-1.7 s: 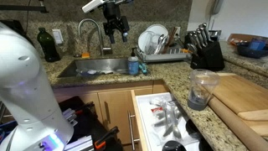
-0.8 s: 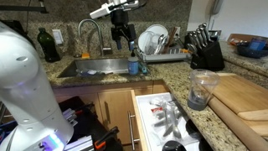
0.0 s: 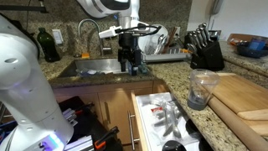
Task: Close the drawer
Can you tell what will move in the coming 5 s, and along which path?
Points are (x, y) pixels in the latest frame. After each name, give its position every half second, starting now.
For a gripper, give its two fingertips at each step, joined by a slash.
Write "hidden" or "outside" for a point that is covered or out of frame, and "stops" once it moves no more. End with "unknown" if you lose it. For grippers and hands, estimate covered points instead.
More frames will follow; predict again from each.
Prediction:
wooden cutlery drawer with metal handle: (165, 124) (165, 124) (165, 124) (165, 124) (165, 124) (165, 124) (165, 124) (165, 124) (170, 123) (174, 123) (176, 123)
gripper: (135, 75)/(124, 72) (115, 99)/(110, 92) (121, 96)/(116, 90) (129, 105)/(125, 97) (129, 105)/(125, 97) (129, 107)/(124, 100) (129, 107)/(124, 100) (129, 108)/(125, 100) (136, 104)/(132, 97) (148, 100)/(144, 92) (151, 99)/(147, 91)

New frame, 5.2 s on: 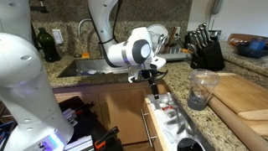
wooden cutlery drawer with metal handle: (177, 123) (177, 123) (177, 123) (177, 123) (177, 123) (179, 123) (188, 122) (197, 122) (201, 122) stops
gripper: (157, 98)/(153, 89) (148, 99)/(145, 91) (144, 100)/(141, 92) (138, 108)/(136, 100) (142, 109)/(140, 101) (144, 111)/(143, 103) (154, 111)/(153, 102) (162, 106)/(162, 96) (167, 104)/(167, 93) (161, 112)/(162, 102) (168, 109)/(168, 98)

